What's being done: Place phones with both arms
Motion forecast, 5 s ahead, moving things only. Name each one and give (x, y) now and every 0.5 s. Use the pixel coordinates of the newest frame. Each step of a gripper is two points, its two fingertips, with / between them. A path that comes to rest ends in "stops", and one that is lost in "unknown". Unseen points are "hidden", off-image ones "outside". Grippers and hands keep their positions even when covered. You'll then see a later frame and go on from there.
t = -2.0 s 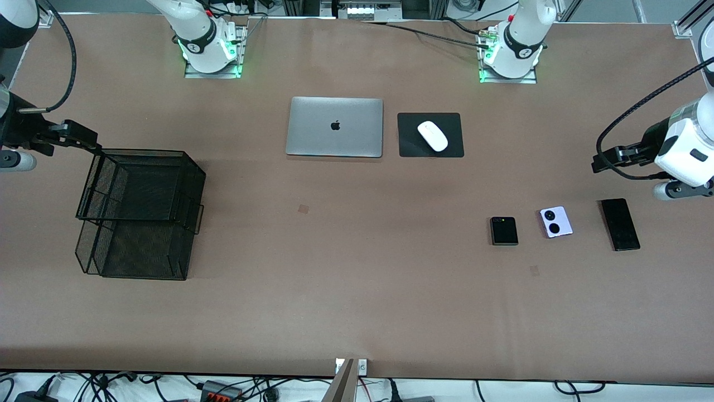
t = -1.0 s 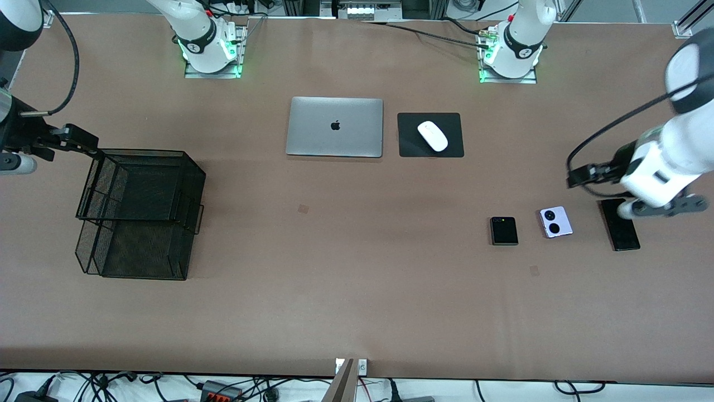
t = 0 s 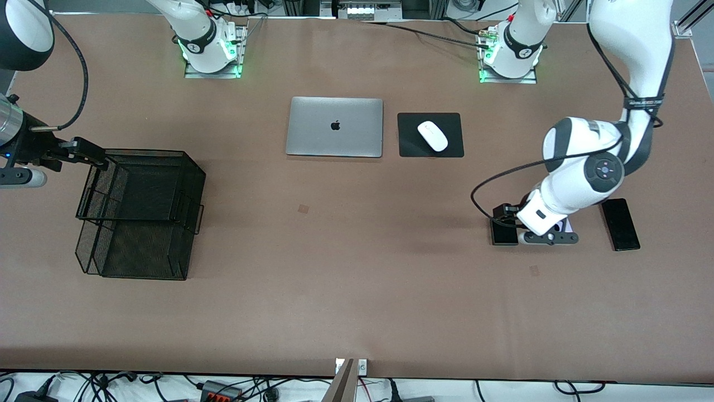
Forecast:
small black folded phone: (504, 230) (504, 230) (504, 230) (504, 230) (504, 230) (503, 230) (502, 230) (480, 225) (427, 218) (365, 212) hidden
robot's left gripper: (497, 220)/(528, 220) (484, 214)/(513, 216) (496, 224)/(525, 227) (488, 230)/(517, 233) (487, 232)/(516, 235) (489, 235)/(517, 237) (490, 236)/(514, 238) (476, 235)/(499, 232) (421, 226)/(446, 219) (357, 217)/(383, 213) (323, 218)/(348, 220)
robot's right gripper: (61, 168)/(104, 167) (63, 170)/(105, 169) (72, 177)/(113, 176) (80, 183)/(120, 182) (80, 183)/(120, 182) (80, 183)/(120, 182) (80, 183)/(120, 182) (80, 184)/(120, 182) (77, 185)/(117, 184) (74, 185)/(114, 184) (70, 185)/(110, 185)

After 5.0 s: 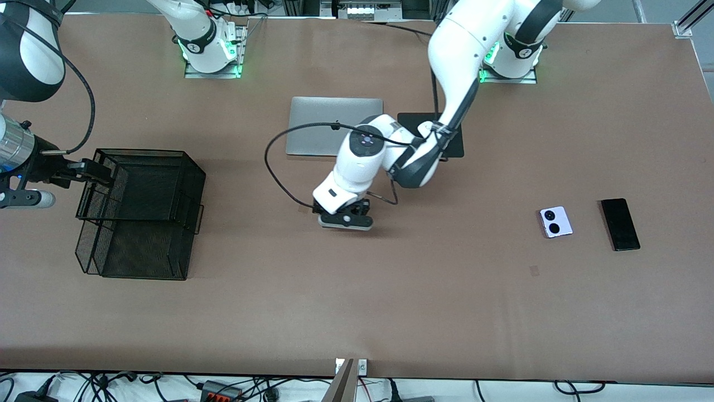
robot's left gripper: (321, 217)/(347, 219) (316, 212)/(340, 214) (326, 219)/(350, 219) (323, 221)/(351, 223) (329, 232)/(359, 233) (369, 243)/(403, 245) (420, 236)/(458, 237) (501, 236)/(541, 242) (560, 233)/(598, 244) (559, 233)/(596, 243) (558, 231)/(593, 240)
robot's right gripper: (70, 185)/(110, 185) (72, 186)/(112, 186) (78, 189)/(117, 189) (76, 190)/(115, 190) (77, 190)/(116, 190) (80, 191)/(119, 191) (138, 197)/(174, 191) (220, 210)/(254, 198) (289, 213)/(319, 199) (320, 212)/(350, 204) (322, 216)/(351, 213)

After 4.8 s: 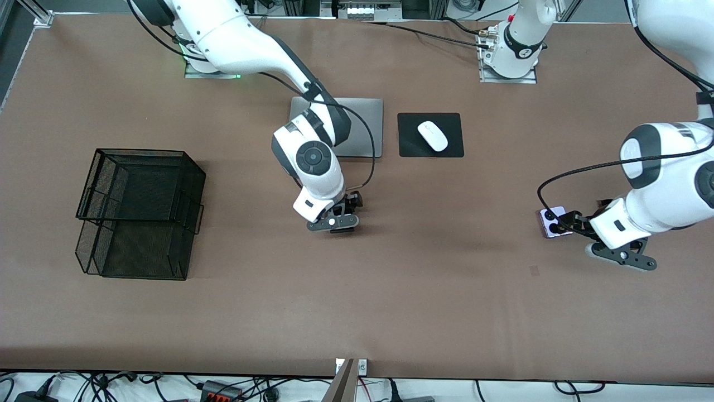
small black folded phone: (341, 218) (341, 218) (341, 218) (341, 218) (341, 218) (341, 218) (329, 223) (254, 239) (201, 222) (148, 205) (146, 200)
lavender folded phone: (556, 221) (556, 221) (556, 221) (556, 221) (556, 221) (556, 221) (556, 221) (556, 221) (555, 221) (555, 221) (513, 213)
robot's left gripper: (559, 231)/(595, 241) (558, 230)/(590, 237) (569, 227)/(600, 229) (552, 225)/(580, 218) (544, 220)/(571, 213) (539, 223)/(566, 218) (543, 222)/(572, 219) (544, 223)/(572, 220) (543, 224)/(568, 220) (541, 224)/(564, 221) (511, 222)/(534, 214)
robot's right gripper: (321, 214)/(351, 210) (323, 217)/(352, 214) (324, 216)/(353, 213) (326, 215)/(355, 211) (326, 215)/(354, 212) (329, 217)/(352, 214) (318, 227)/(343, 226) (237, 237)/(265, 237) (176, 212)/(203, 211) (136, 197)/(163, 195) (144, 187)/(171, 185)

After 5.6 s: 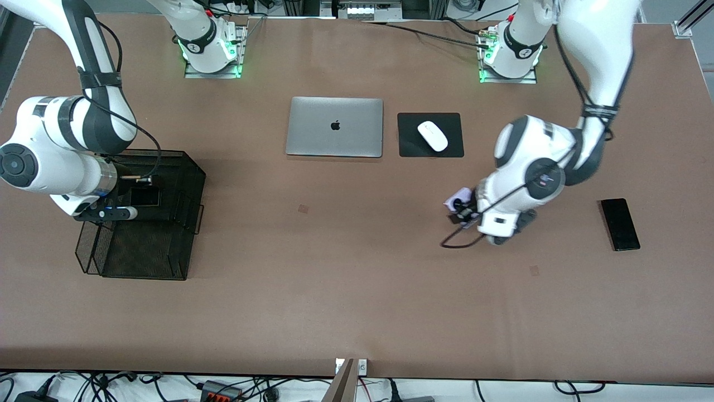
lavender folded phone: (461, 203) (398, 201) (353, 205) (346, 214) (345, 217) (343, 221) stops
robot's left gripper: (450, 215)/(471, 199) (379, 200)/(400, 185) (340, 205)/(364, 195) (322, 212)/(348, 212) (332, 219)/(357, 221) (327, 218)/(352, 220) (324, 220)/(354, 223) (350, 231)/(382, 234) (408, 242)/(443, 245) (485, 239)/(522, 241) (571, 236)/(609, 241)
robot's right gripper: (134, 186)/(160, 185) (138, 186)/(163, 185) (125, 193)/(158, 192) (112, 201)/(149, 198) (117, 214)/(155, 210) (117, 214)/(155, 210) (118, 215)/(155, 211) (136, 220)/(174, 214) (201, 228)/(236, 217) (287, 224)/(320, 215) (324, 219)/(354, 218)

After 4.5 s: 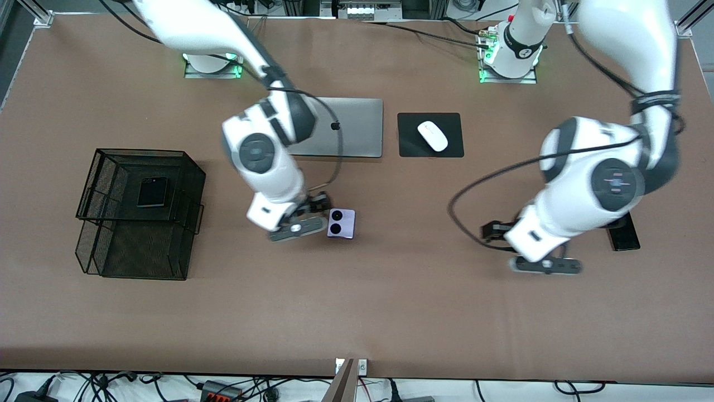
lavender folded phone: (341, 223) (341, 223) (341, 223) (341, 223) (341, 223) (341, 223) (341, 223) (341, 224) (309, 227) (225, 217) (147, 201)
robot's left gripper: (489, 239)/(526, 241) (574, 235)/(612, 241) (616, 234)/(654, 240) (620, 240)/(657, 251) (634, 235)/(670, 243) (620, 229)/(652, 231) (609, 222)/(638, 221) (605, 222)/(633, 221) (607, 222)/(635, 221) (606, 223)/(629, 222) (606, 223)/(628, 222)
robot's right gripper: (291, 223)/(323, 214) (324, 219)/(354, 218) (327, 218)/(356, 220) (325, 219)/(353, 220) (325, 219)/(353, 221) (326, 222)/(354, 223) (328, 223)/(353, 225) (329, 225)/(353, 226) (300, 225)/(327, 227) (204, 216)/(233, 214) (128, 192)/(158, 188)

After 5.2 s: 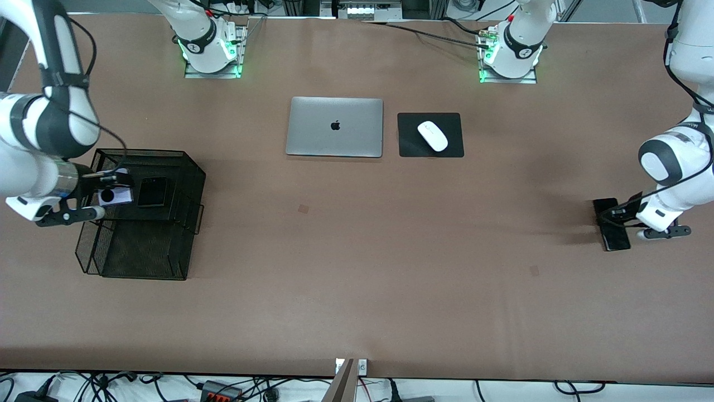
long black smartphone: (611, 224) (578, 223) (535, 219) (477, 214) (417, 212) (374, 222) (354, 233) (343, 228) stops
robot's left gripper: (600, 223)/(621, 221) (565, 224)/(586, 218) (522, 221)/(541, 210) (470, 219)/(489, 204) (403, 215)/(421, 197) (357, 228)/(377, 215) (340, 229)/(365, 230) (323, 213)/(348, 218) (326, 220)/(350, 222) (326, 224)/(355, 226) (329, 229)/(359, 231)
robot's right gripper: (102, 189)/(131, 185) (99, 195)/(127, 190) (92, 198)/(124, 193) (79, 204)/(116, 198) (129, 218)/(165, 212) (138, 227)/(174, 219) (152, 226)/(188, 217) (170, 234)/(204, 226) (184, 240)/(216, 232) (187, 241)/(218, 232) (194, 240)/(226, 231)

